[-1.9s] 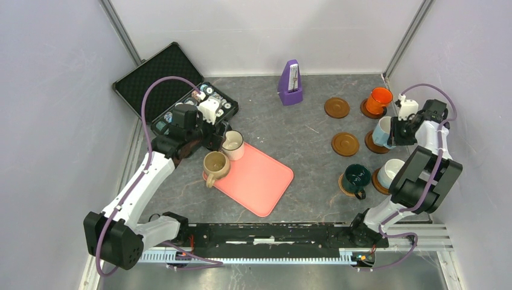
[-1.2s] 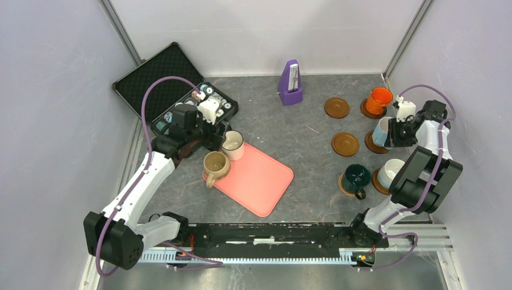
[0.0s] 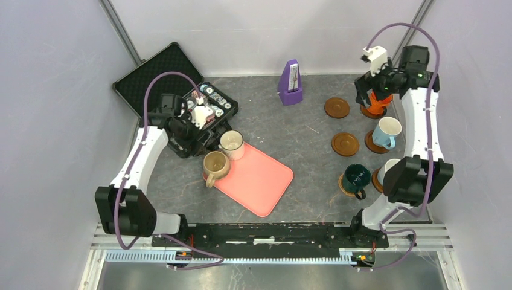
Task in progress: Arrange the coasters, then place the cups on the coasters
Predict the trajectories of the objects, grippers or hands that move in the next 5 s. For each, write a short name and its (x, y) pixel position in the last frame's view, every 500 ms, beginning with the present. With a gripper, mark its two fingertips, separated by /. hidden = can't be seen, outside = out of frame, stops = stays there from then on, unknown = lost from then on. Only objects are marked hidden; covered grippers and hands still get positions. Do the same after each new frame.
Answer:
tan mug: (216, 167) (216, 167) (226, 166) (242, 164) (259, 163) (262, 163) (261, 162) (259, 159) (258, 159) (258, 159) (267, 155)
robot's left gripper: (190, 138)/(204, 152) (198, 156)/(199, 174) (212, 162)/(212, 179) (232, 166)/(240, 181) (247, 164)/(260, 175) (224, 141)/(242, 150) (210, 144)/(230, 149) stops
robot's right gripper: (357, 100)/(376, 86) (336, 110)/(351, 96) (334, 114)/(349, 100) (333, 121)/(347, 108) (326, 143)/(340, 131) (287, 175)/(296, 158) (268, 180)/(280, 164) (274, 174)/(287, 159) (269, 176)/(279, 160) (269, 169)/(273, 161) (271, 167)/(272, 164)

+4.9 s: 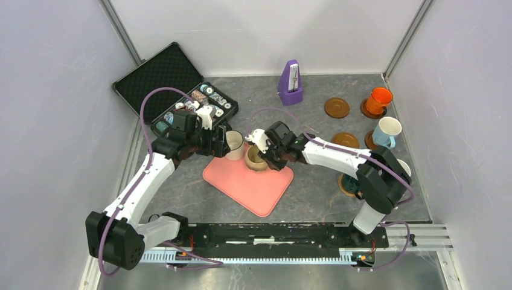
tan mug: (258, 159) (294, 145) (329, 134) (352, 134) (351, 136) stops
robot's left gripper: (209, 145)/(229, 149) (210, 143)/(230, 147) (213, 142)/(233, 145) (215, 142)/(235, 145) (215, 142)/(235, 144) (215, 142)/(235, 144) (215, 142)/(235, 145) (215, 142)/(235, 145) (215, 143)/(234, 145) (218, 126)/(236, 134) (220, 136)/(236, 141)
robot's right gripper: (271, 167)/(272, 164) (292, 149)/(295, 146) (337, 148)/(340, 146) (355, 149)/(359, 148) (352, 150)/(356, 150) (351, 151)/(355, 151) (349, 151)/(355, 151) (347, 152)/(356, 151) (345, 149)/(367, 145) (344, 126)/(366, 118) (340, 124)/(361, 116)

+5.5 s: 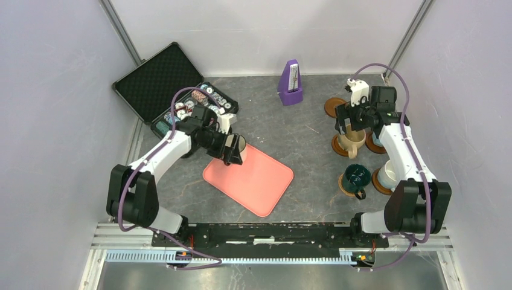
cream mug with black handle: (235, 147) (240, 149) (243, 150) (243, 150) (243, 150) (243, 149) (241, 149) (243, 150) (269, 121) (304, 103) (339, 96)
robot's left gripper: (227, 157)/(241, 163) (238, 161)/(254, 170) (237, 152)/(252, 162) (195, 131)/(216, 133) (188, 135)/(210, 136) (188, 136)/(210, 136) (188, 136)/(210, 137) (189, 137)/(211, 137) (190, 136)/(212, 136) (192, 133)/(213, 134) (193, 132)/(214, 133)
robot's right gripper: (336, 127)/(356, 119) (325, 126)/(344, 116) (299, 138)/(315, 125) (254, 162)/(265, 145) (243, 160)/(257, 145) (252, 155)/(261, 145) (250, 159)/(255, 152) (253, 154)/(254, 153) (272, 127)/(273, 125) (328, 107)/(330, 106) (348, 104)/(350, 104)

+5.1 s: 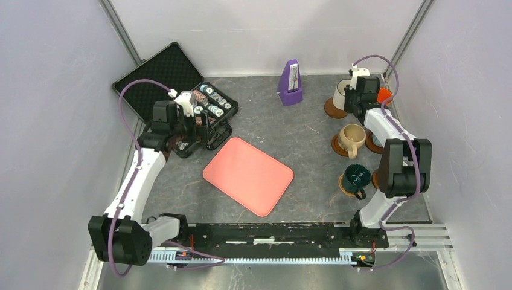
pink tray: (248, 176) (248, 176) (248, 176) (248, 176) (248, 176) (248, 176) (248, 176) (248, 176) (253, 177) (267, 178) (281, 162)
robot's left gripper: (193, 131)/(214, 132) (193, 130)/(214, 131) (193, 129)/(214, 130) (193, 128)/(214, 129) (193, 128)/(214, 129) (193, 130)/(214, 132) (188, 126)/(209, 126) (183, 126)/(205, 124) (180, 122)/(201, 120) stops
robot's right gripper: (347, 104)/(350, 104) (344, 105)/(347, 105) (343, 109)/(345, 109) (343, 109)/(345, 109) (339, 109)/(348, 109) (338, 100)/(359, 97) (289, 121)/(302, 109) (256, 156)/(263, 144) (259, 153)/(261, 150) (285, 156)/(285, 156) (307, 152)/(307, 152)

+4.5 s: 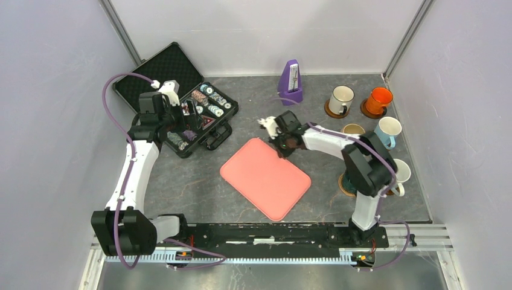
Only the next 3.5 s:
pink tray: (266, 179) (280, 164) (286, 157) stops
robot's left gripper: (180, 121)/(202, 120) (183, 121)/(204, 120) (183, 122)/(204, 120) (184, 122)/(204, 120) (182, 114)/(203, 114) (190, 105)/(211, 109) (201, 112)/(222, 118) unknown
robot's right gripper: (281, 155)/(281, 155) (306, 153)/(306, 153) (312, 149)/(312, 149) (309, 152)/(318, 152) (301, 134)/(321, 130) (323, 118)/(342, 107) (339, 122)/(357, 114) unknown

